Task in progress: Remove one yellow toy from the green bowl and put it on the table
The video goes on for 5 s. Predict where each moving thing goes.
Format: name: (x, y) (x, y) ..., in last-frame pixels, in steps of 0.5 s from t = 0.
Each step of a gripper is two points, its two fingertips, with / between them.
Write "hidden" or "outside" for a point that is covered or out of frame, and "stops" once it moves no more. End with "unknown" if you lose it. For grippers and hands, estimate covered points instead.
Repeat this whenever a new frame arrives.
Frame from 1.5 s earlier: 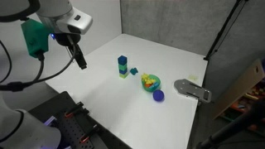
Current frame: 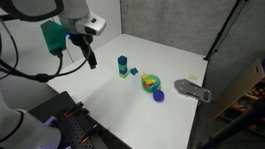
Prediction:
yellow spiky toy: (145, 77) (145, 77) (145, 77) (145, 77) (145, 77) (145, 77) (145, 77) (145, 77) (146, 72) (141, 71) (132, 74)
gripper: (92, 69)/(86, 56) (106, 64)/(99, 52) (120, 65)/(112, 55) (132, 70)/(123, 62) (141, 77)/(132, 70) (147, 80)/(140, 73) (149, 78)/(142, 71) (147, 78)/(142, 73) (148, 74)/(145, 71) (142, 65)/(140, 62) (133, 71)/(130, 68)

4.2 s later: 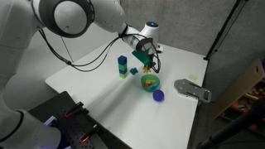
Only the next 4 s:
yellow spiky toy: (147, 69) (138, 72) (130, 76) (126, 90) (120, 98) stops
gripper: (148, 69)/(145, 67) (137, 65)/(134, 63) (131, 76)/(129, 73) (130, 84)/(126, 78) (132, 82)/(126, 74) (130, 74)/(123, 66) (129, 66)/(121, 58) (125, 50)/(114, 43) (117, 43)/(106, 36)

